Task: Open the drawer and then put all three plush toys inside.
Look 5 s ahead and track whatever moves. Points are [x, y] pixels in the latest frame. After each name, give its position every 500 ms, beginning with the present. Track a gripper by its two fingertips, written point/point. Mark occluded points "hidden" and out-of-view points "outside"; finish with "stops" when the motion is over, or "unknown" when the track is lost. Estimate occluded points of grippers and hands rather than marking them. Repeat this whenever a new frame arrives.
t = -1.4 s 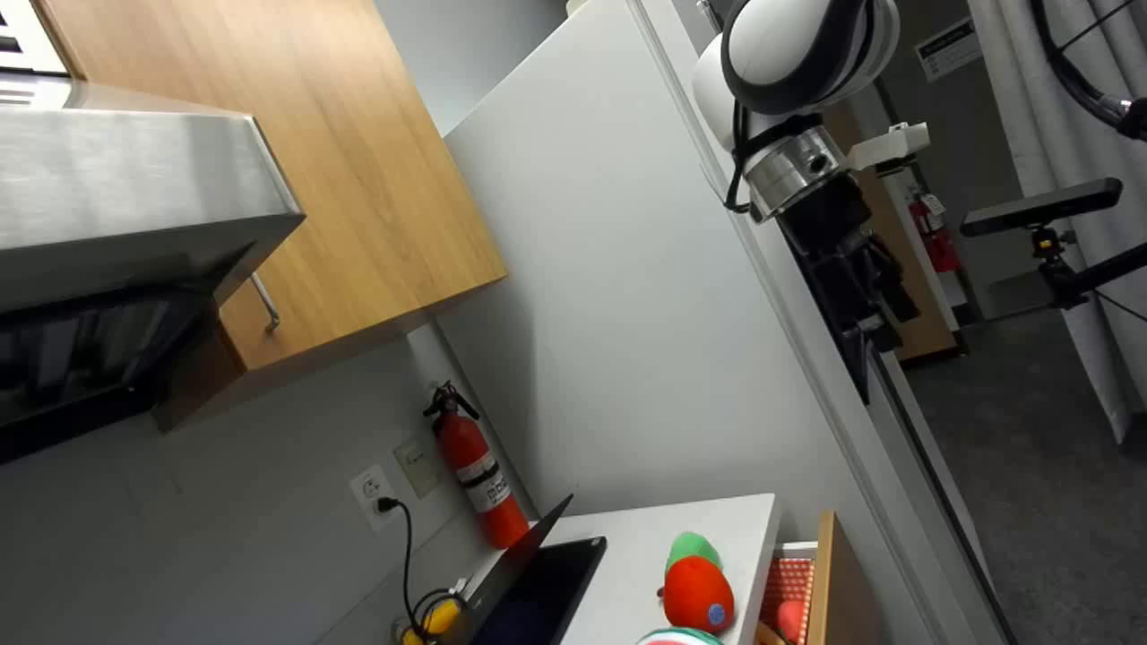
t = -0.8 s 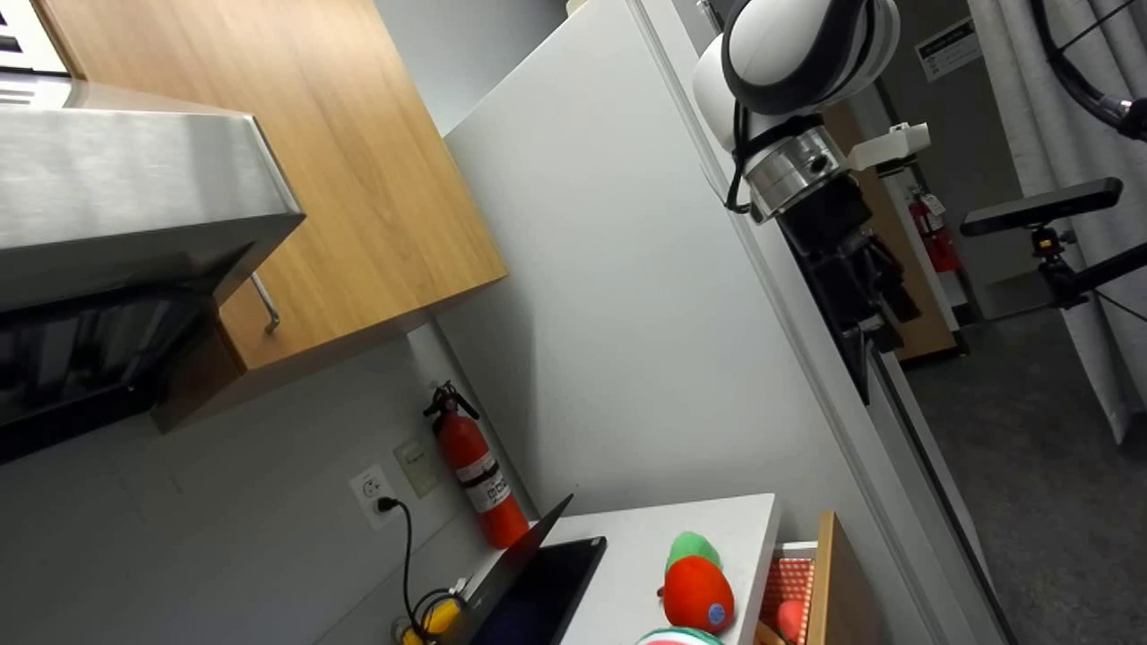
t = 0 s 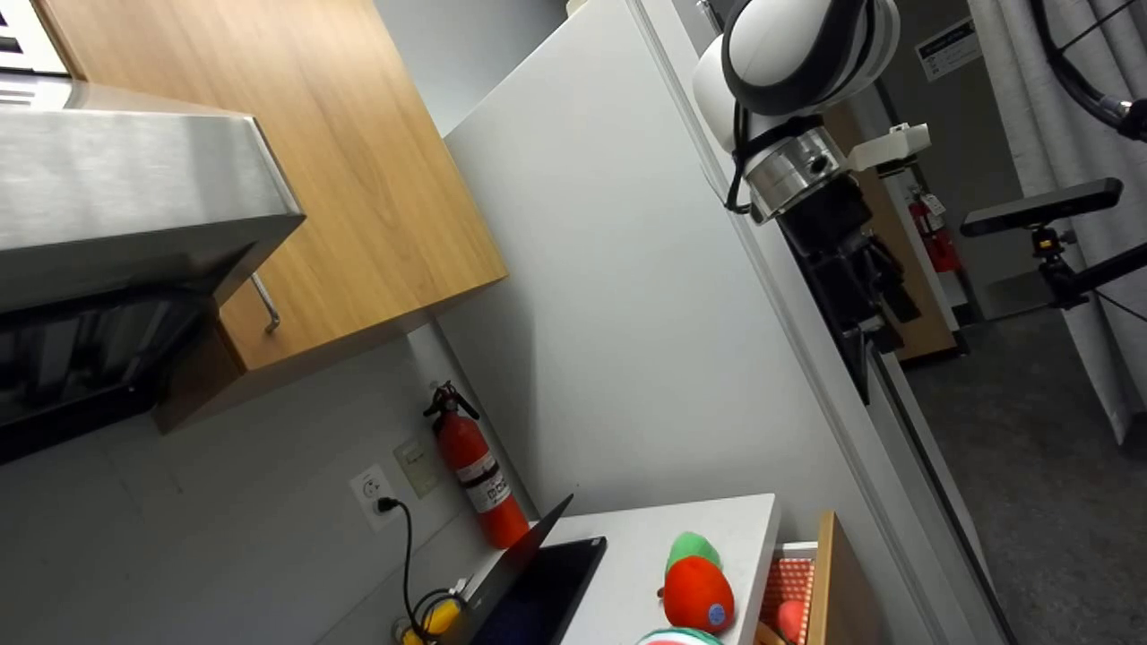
gripper: [911, 318]/[895, 346] [925, 334]/[912, 365] [945, 382]/[945, 423] [914, 444]/[919, 494] [875, 483]/[882, 541] [834, 514]/[835, 567] [809, 548]/[808, 567] [804, 571]/[804, 571] [803, 583]/[803, 583] [795, 592]/[794, 592] [803, 602]/[803, 603]

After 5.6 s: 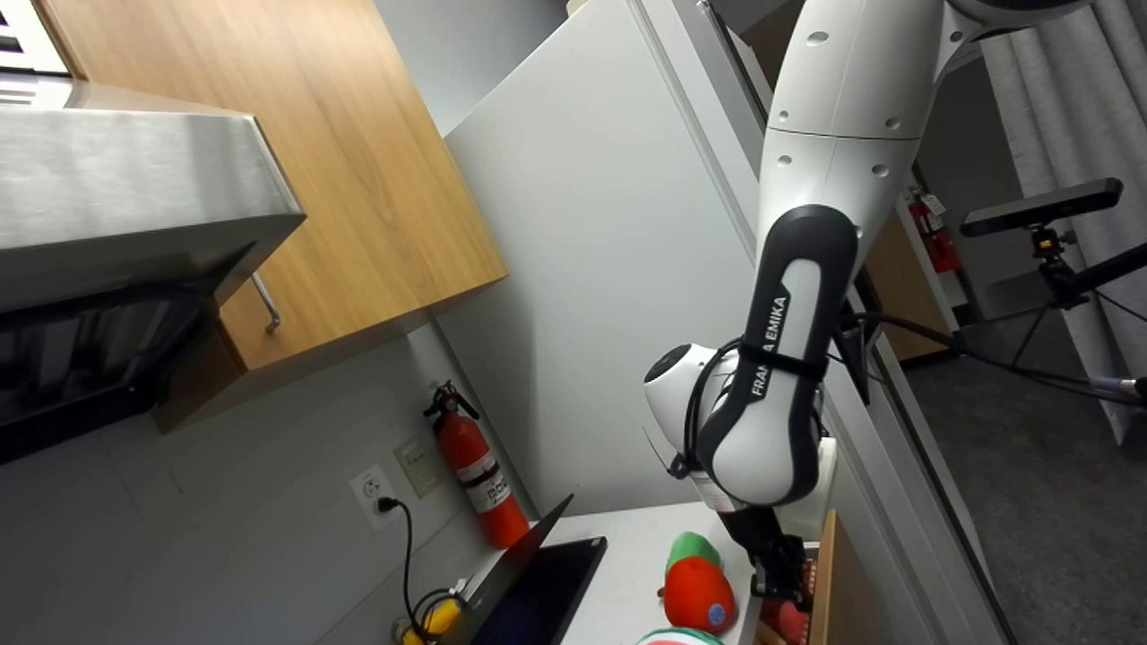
wooden drawer with red checkered liner: [806, 595] [816, 595] [827, 595] [834, 595] [839, 595] stops
gripper: [807, 605]/[807, 606] [829, 609]/[829, 610] [849, 607]/[849, 608] [861, 605]/[861, 605] [867, 605]/[867, 605] [884, 605]/[884, 605] [888, 605]/[888, 605] [873, 601]/[873, 602] [822, 577]/[822, 577] [756, 557]/[756, 557] [710, 545]/[709, 546]

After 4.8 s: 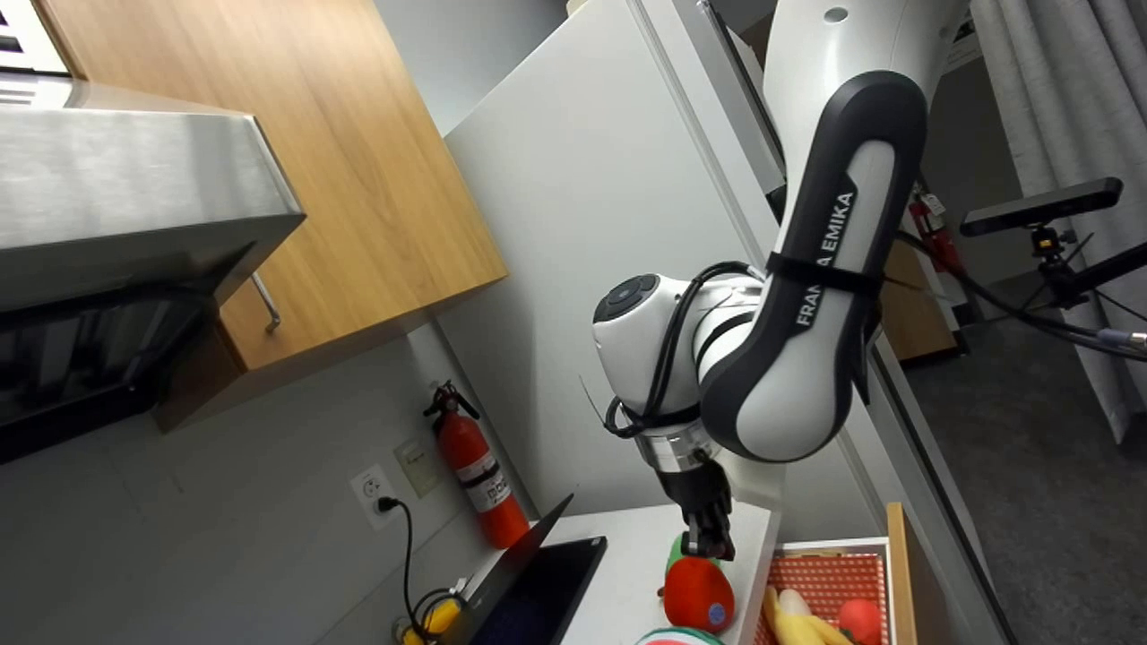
red plush apple with blue sticker: [697, 595] [697, 595] [697, 595] [697, 595] [697, 595] [702, 595] [718, 591] [738, 586] [779, 590] [835, 643] hidden
gripper: [725, 554]/[725, 554] [694, 539]/[694, 539] [662, 541]/[662, 542] [654, 552]/[654, 552] [660, 564]/[659, 565] [672, 566]/[671, 567] [692, 557]/[692, 558] [747, 552]/[746, 552] [800, 548]/[800, 549] [806, 546]/[806, 547] [784, 533]/[784, 533]

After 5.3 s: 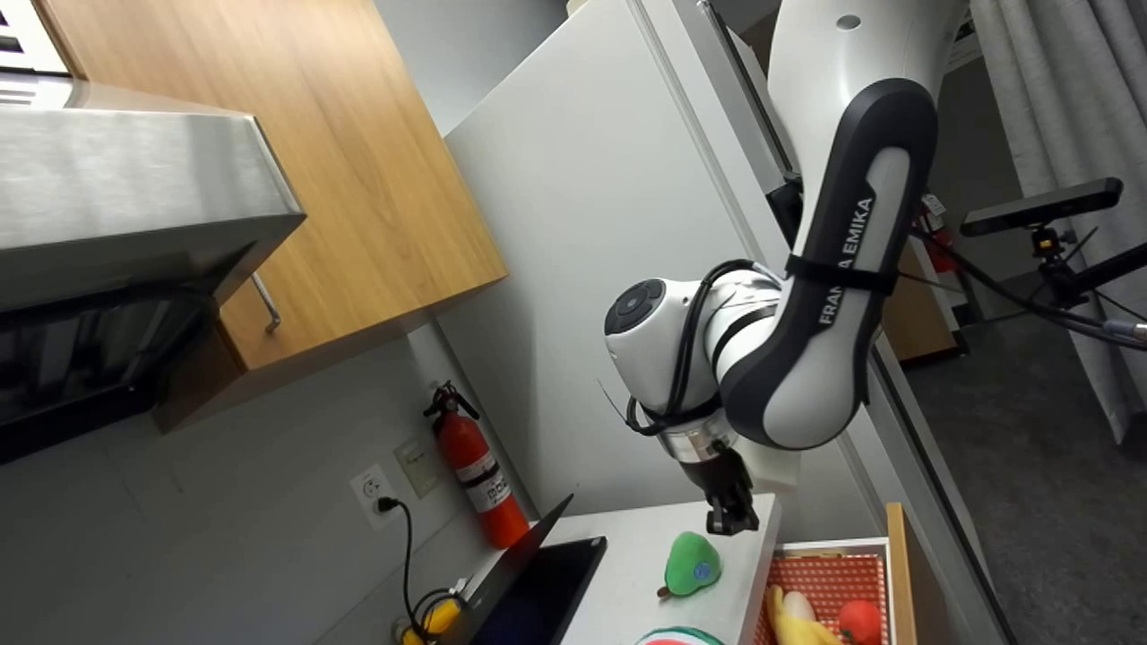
green plush pear: [692, 564] [692, 564] [692, 564] [692, 564] [692, 564] [692, 564] [694, 566] [705, 573] [745, 580] [835, 593] [833, 622]
gripper: [749, 523]/[748, 524] [700, 520]/[700, 520] [683, 524]/[683, 524] [673, 524]/[673, 525] [667, 522]/[667, 522] [662, 526]/[662, 527] [667, 538]/[667, 538] [676, 568]/[676, 569] [699, 580]/[698, 581] [763, 564]/[763, 564] [790, 558]/[790, 559]

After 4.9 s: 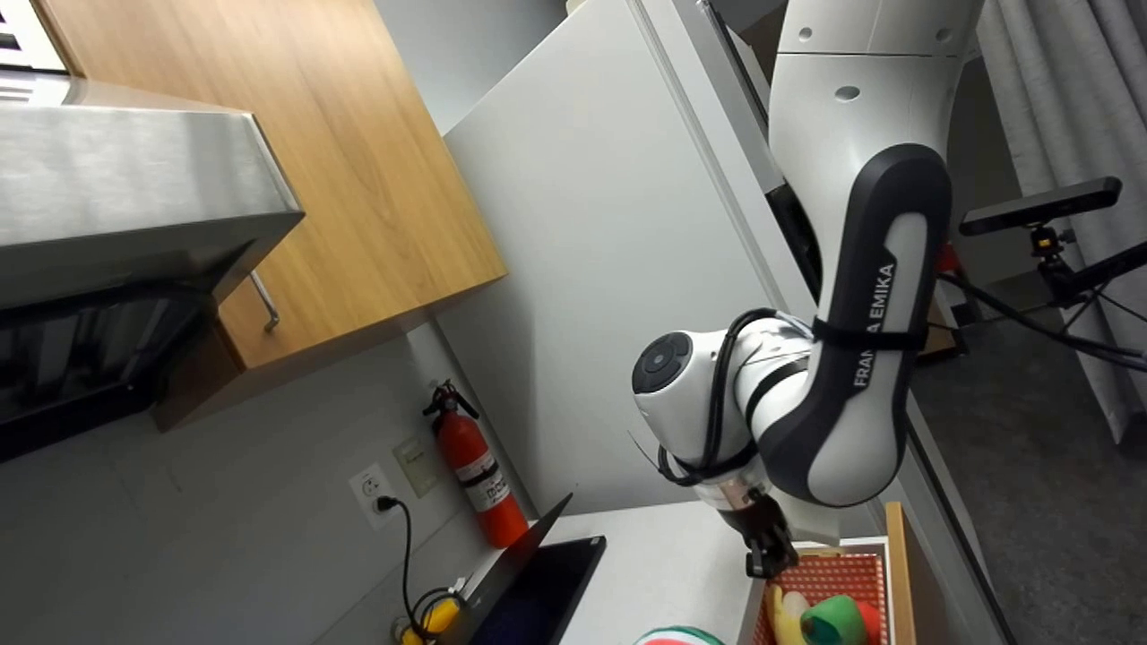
plush watermelon slice: [679, 641] [679, 641] [679, 641] [679, 641] [679, 641] [679, 641] [679, 641] [679, 641] [679, 641] [682, 637] [705, 618]
gripper: [788, 560]/[788, 560] [786, 546]/[785, 546] [752, 552]/[752, 552] [715, 567]/[715, 568] [683, 581]/[683, 582] [675, 624]/[674, 628] [678, 610]/outside [681, 590]/outside [676, 611]/outside [666, 620]/[663, 630] [686, 600]/[686, 601]

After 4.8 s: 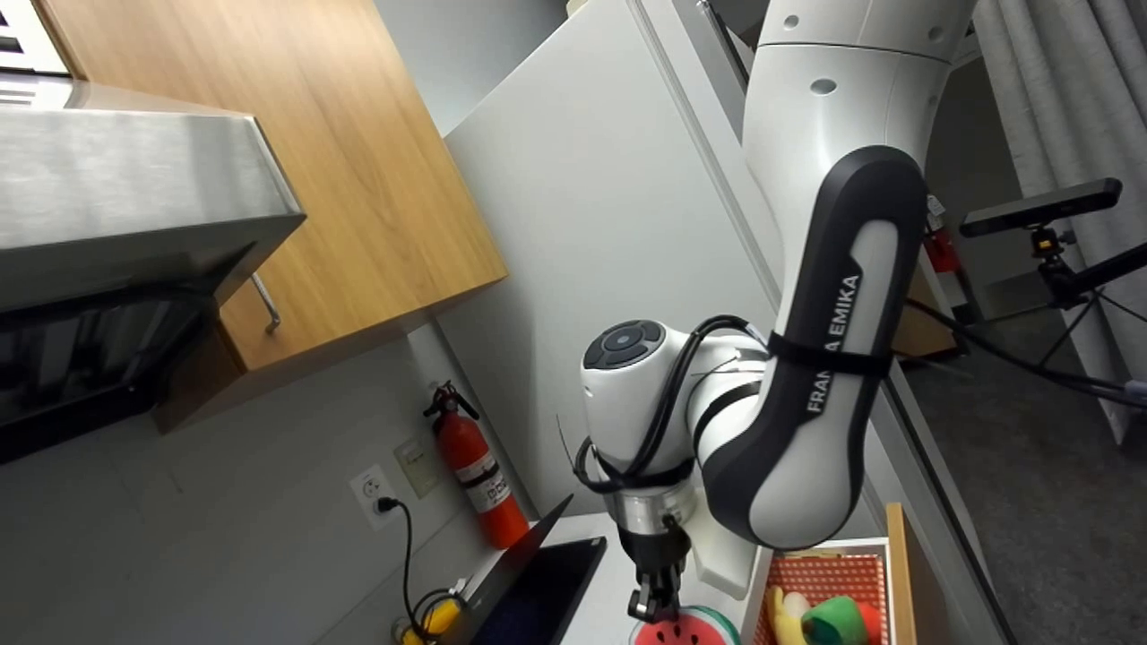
plush watermelon slice: [685, 632] [737, 597] [799, 599] [833, 604] [846, 613] [852, 621] stops
gripper: [668, 611]/[668, 612] [732, 582]/[732, 584] [798, 576]/[798, 577] [820, 573]/[820, 575] [831, 554]/[831, 590] [831, 530]/[831, 604] [809, 539]/[806, 615] [790, 525]/[780, 597] [797, 532]/[788, 577] [812, 549]/[811, 553] [845, 557]/[845, 558]

